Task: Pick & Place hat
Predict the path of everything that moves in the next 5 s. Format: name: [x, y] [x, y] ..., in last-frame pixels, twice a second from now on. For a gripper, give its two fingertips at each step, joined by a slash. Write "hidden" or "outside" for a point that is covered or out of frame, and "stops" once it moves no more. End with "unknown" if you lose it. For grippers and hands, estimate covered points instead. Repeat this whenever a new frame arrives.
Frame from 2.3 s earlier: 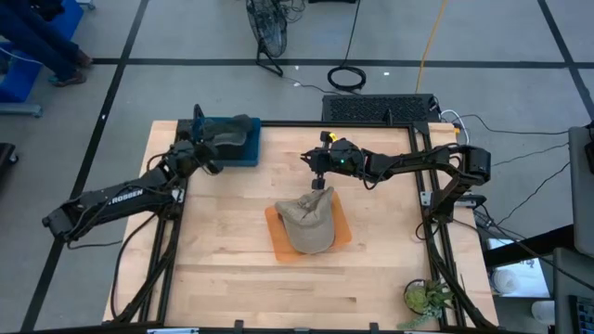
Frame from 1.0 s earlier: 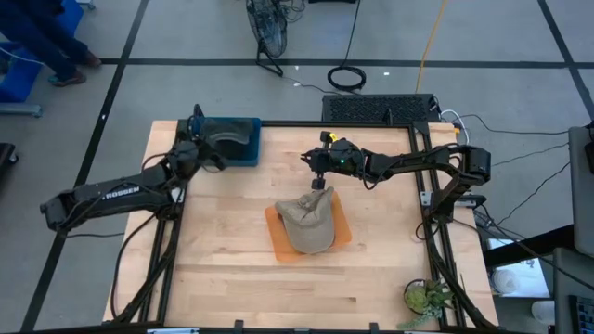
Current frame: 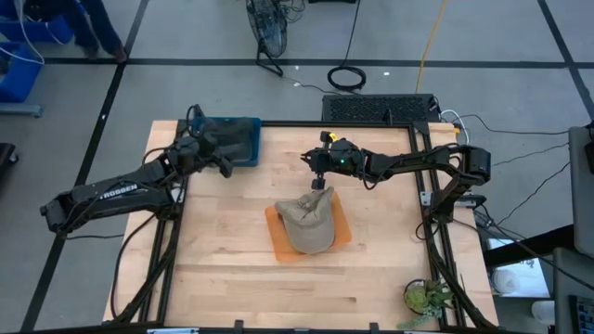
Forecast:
robot's left gripper: [227, 139]/[240, 151] [232, 152]/[239, 162] [232, 155]/[234, 158] [223, 147]/[225, 149] [216, 146]/[219, 148] [218, 141]/[220, 144] [223, 140]/[225, 142] [219, 137]/[222, 139] [221, 142]/[223, 144] [226, 140]/[229, 142] [236, 139]/[238, 142]

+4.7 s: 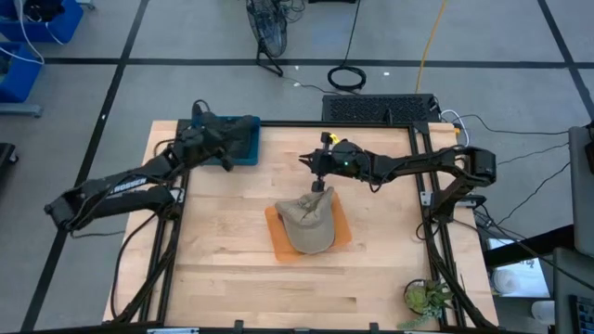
beige baseball cap: [308, 221] [308, 221] [308, 221] [308, 221] [308, 221] [308, 221] [308, 221] [309, 222] [312, 227] [314, 233] [316, 236]
orange board: [307, 226] [307, 226] [307, 226] [307, 226] [307, 226] [307, 226] [307, 227] [308, 227] [310, 231] [311, 236] [312, 238]
robot's left gripper: [232, 138]/[235, 140] [237, 141]/[238, 144] [237, 137]/[239, 140] [237, 137]/[238, 140] [240, 143]/[241, 146] [245, 171]/[245, 175] stops
robot's right gripper: [298, 157]/[299, 156] [306, 170]/[307, 168] [331, 229]/[330, 227] [335, 256]/[334, 248] [338, 255]/[337, 249] [336, 246]/[336, 239] [340, 247]/[339, 242] [340, 252]/[340, 247] [335, 259]/[337, 254] [336, 273]/[337, 268] [333, 269]/[333, 264]

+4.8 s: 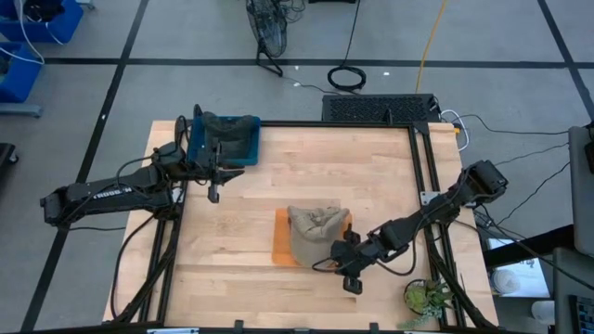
robot's left gripper: [246, 167]/[246, 171] [246, 165]/[246, 169] [246, 164]/[246, 168] [246, 161]/[246, 165] [248, 157]/[249, 161] [237, 160]/[237, 164] [225, 164]/[225, 165] [227, 175]/[227, 175] [234, 181]/[234, 181] [235, 185]/[235, 185] [235, 187]/[235, 187]
robot's right gripper: [335, 274]/[335, 268] [322, 257]/[321, 251] [326, 193]/[327, 186] [325, 174]/[326, 168] [328, 174]/[329, 169] [350, 167]/[351, 163] [374, 166]/[374, 166] [374, 176]/[374, 176] stops

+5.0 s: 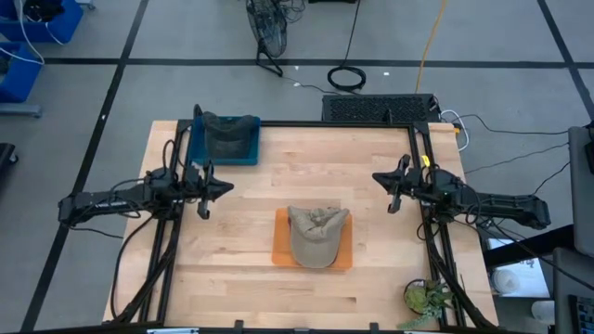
robot's right gripper: [370, 178]/[370, 178] [371, 177]/[371, 177] [371, 177]/[371, 177] [370, 178]/[370, 178] [370, 182]/[370, 182] [368, 194]/[368, 194] [368, 197]/[368, 197] [368, 188]/[368, 188] stops

